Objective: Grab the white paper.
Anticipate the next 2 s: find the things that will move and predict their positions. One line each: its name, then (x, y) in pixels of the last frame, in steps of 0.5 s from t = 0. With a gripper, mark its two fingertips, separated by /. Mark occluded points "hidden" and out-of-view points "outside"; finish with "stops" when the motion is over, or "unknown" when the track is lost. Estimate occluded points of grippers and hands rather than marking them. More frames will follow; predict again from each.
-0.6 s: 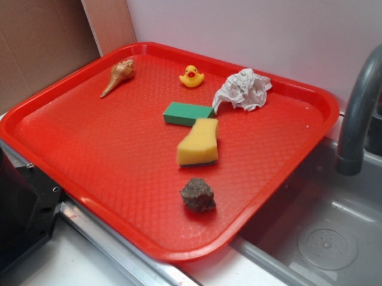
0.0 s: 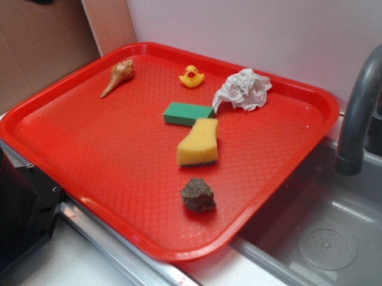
crumpled white paper: (244, 90) (244, 90) (244, 90) (244, 90) (235, 88)
robot's right gripper: outside/(49, 5) (144, 30)/(174, 34) (204, 65)/(237, 79) (225, 85)/(256, 102) (231, 92)/(250, 103)

